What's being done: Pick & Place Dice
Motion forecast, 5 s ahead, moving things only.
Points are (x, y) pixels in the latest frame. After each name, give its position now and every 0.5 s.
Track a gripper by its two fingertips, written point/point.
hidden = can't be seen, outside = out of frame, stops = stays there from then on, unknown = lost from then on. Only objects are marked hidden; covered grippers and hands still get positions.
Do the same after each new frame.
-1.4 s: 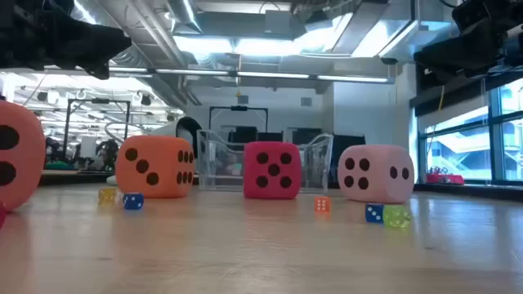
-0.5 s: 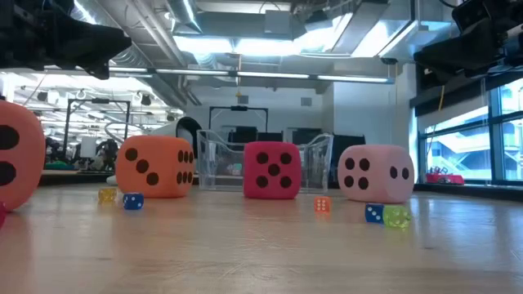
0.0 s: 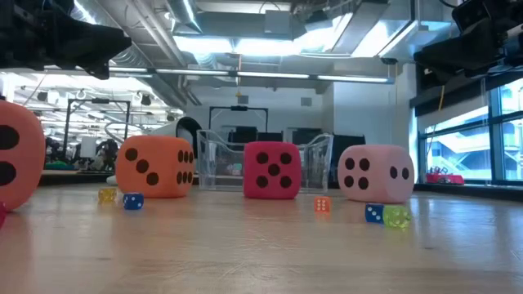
robot's left gripper: (129, 49)/(123, 44) (129, 49)/(123, 44) (129, 49)/(123, 44) (129, 49)/(123, 44) (129, 48)/(123, 43) (131, 47)/(125, 42) (133, 32)/(130, 27) (133, 32)/(129, 26) (135, 39)/(131, 33) (146, 49)/(144, 43) (154, 52)/(153, 47)
robot's right gripper: (422, 52)/(414, 56) (422, 52)/(414, 56) (422, 52)/(414, 56) (422, 52)/(414, 56) (422, 52)/(414, 56) (417, 55)/(410, 59) (416, 55)/(409, 59) (415, 51)/(408, 55) (415, 8)/(408, 15) (395, 31)/(391, 37) (379, 70)/(374, 80)

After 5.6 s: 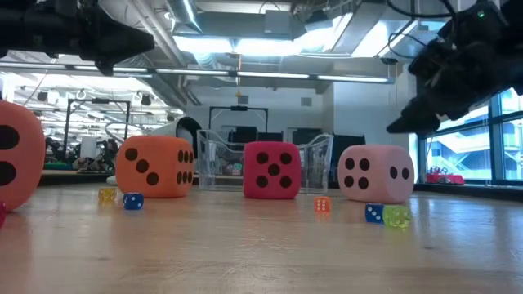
large light pink die: (376, 174) (376, 174) (375, 172) (374, 174) (374, 174) (374, 174) (373, 173) (361, 172) (334, 126) (304, 69) (292, 65)
robot's right gripper: (401, 118)/(387, 132) (399, 147)/(392, 158) (394, 135)/(388, 150) (379, 129)/(384, 148) (366, 104)/(381, 126) (371, 138)/(392, 155) (377, 151)/(399, 167) (364, 158)/(381, 176) (364, 148)/(372, 164) (324, 52)/(325, 70) (290, 69)/(294, 75)

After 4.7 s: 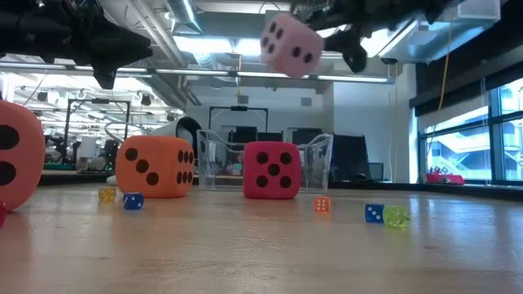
large light pink die: (292, 46) (293, 77) (293, 108) (294, 140) (296, 142) (292, 146) (269, 157) (250, 166) stops
robot's left gripper: (152, 57)/(150, 50) (152, 57)/(150, 50) (152, 57)/(150, 50) (152, 57)/(150, 50) (152, 57)/(150, 50) (152, 57)/(150, 50) (152, 57)/(150, 50) (152, 57)/(150, 50) (153, 49)/(151, 41) (170, 37)/(170, 29) (202, 26)/(203, 19)
robot's right gripper: (303, 34)/(305, 47) (287, 98)/(293, 102) (298, 125)/(304, 125) (298, 125)/(305, 125) (298, 125)/(305, 126) (297, 125)/(305, 127) (287, 109)/(294, 112) (264, 66)/(270, 74) (265, 52)/(267, 65) (282, 73)/(285, 83) (306, 104)/(310, 106)

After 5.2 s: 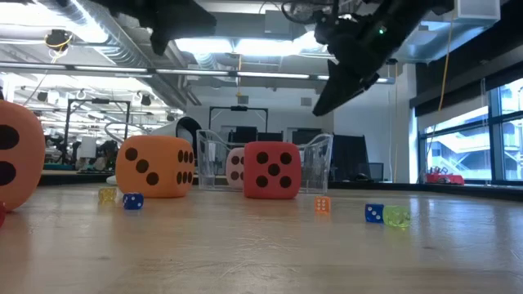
large orange die: (155, 167) (155, 167) (155, 167) (155, 167) (155, 167) (155, 167) (157, 167) (161, 167) (165, 167) (167, 167) (161, 167)
robot's left gripper: (211, 32)/(213, 25) (217, 75)/(219, 67) (226, 90)/(229, 79) (229, 90)/(231, 84) (232, 82)/(232, 82) (233, 99)/(233, 98) (233, 134)/(233, 134) (259, 85)/(259, 85) (280, 80)/(280, 80) (284, 109)/(284, 109) (260, 124)/(260, 124)
robot's right gripper: (316, 115)/(320, 115) (322, 109)/(328, 110) (329, 46)/(334, 59) (330, 16)/(333, 33) (323, 25)/(329, 44) (302, 53)/(312, 72) (298, 67)/(309, 86) (298, 64)/(308, 84) (296, 62)/(305, 82) (307, 73)/(317, 92) (313, 79)/(322, 97)

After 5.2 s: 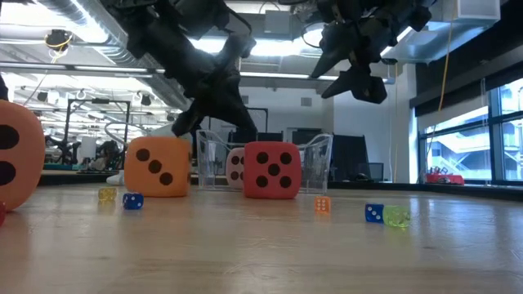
large magenta die: (272, 170) (272, 170) (272, 170) (272, 170) (272, 170) (275, 170) (279, 170) (279, 169) (277, 169) (276, 168) (278, 157)
large orange die: (158, 167) (158, 167) (158, 167) (161, 165) (167, 163) (169, 162) (173, 161) (172, 161) (172, 160) (172, 159) (166, 161)
robot's left gripper: (249, 125)/(249, 125) (231, 132)/(231, 132) (226, 131)/(226, 131) (227, 160)/(227, 160) (235, 158)/(235, 158) (241, 160)/(241, 160) (244, 162)/(244, 162) (247, 160)/(247, 160) stops
robot's right gripper: (312, 79)/(322, 98) (311, 81)/(321, 98) (312, 79)/(322, 97) (312, 78)/(324, 95) (309, 109)/(334, 130) (289, 137)/(317, 157) (290, 141)/(315, 157) (280, 141)/(305, 158) (266, 144)/(291, 165) (268, 141)/(292, 162) (273, 143)/(288, 156)

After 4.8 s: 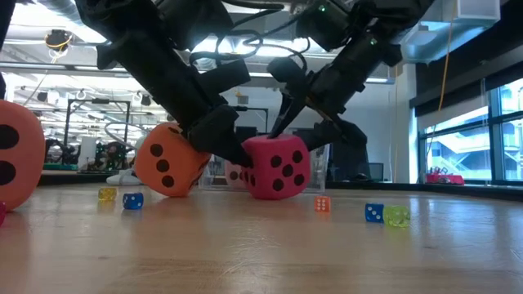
large magenta die: (275, 167) (283, 142) (289, 123) (294, 112) (295, 117) (292, 144) (291, 170) stops
large orange die: (172, 159) (158, 164) (150, 167) stops
robot's left gripper: (249, 158)/(249, 158) (250, 153)/(250, 153) (242, 73)/(242, 73) (214, 17)/(218, 14) (208, 25)/(211, 23) (204, 33)/(207, 31) (204, 36)/(206, 33) (206, 48)/(210, 44) (183, 88)/(196, 75) (152, 112)/(167, 105) (134, 114)/(150, 108)
robot's right gripper: (270, 141)/(290, 159) (278, 138)/(293, 150) (298, 70)/(309, 84) (306, 78)/(318, 85) (294, 109)/(306, 113) (292, 110)/(309, 115) (288, 103)/(308, 110) (284, 88)/(302, 90) (290, 97)/(305, 94) (308, 104)/(322, 96) (313, 108)/(327, 99)

